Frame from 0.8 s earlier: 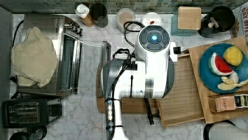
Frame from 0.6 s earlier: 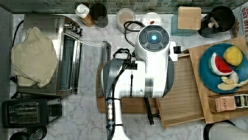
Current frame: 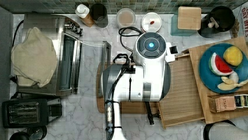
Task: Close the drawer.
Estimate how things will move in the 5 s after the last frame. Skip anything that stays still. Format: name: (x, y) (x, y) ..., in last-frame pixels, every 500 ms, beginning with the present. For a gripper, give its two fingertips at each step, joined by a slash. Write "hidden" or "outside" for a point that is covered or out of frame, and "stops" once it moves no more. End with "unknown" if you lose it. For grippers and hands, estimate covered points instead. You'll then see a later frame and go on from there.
wooden drawer with black handle: (174, 90) (174, 90) (174, 90) (174, 90) (174, 90) (174, 90) (176, 90) (185, 88) (200, 85) (212, 82) (214, 81)
gripper: (145, 67)/(142, 65) (139, 69)/(135, 68) (130, 74)/(126, 74) (130, 80)/(127, 80) (133, 87)/(129, 87) (136, 92)/(133, 92) (143, 92)/(141, 92) (153, 91)/(150, 91) (170, 88)/(167, 88) (182, 85)/(179, 85) (183, 84)/(180, 84)

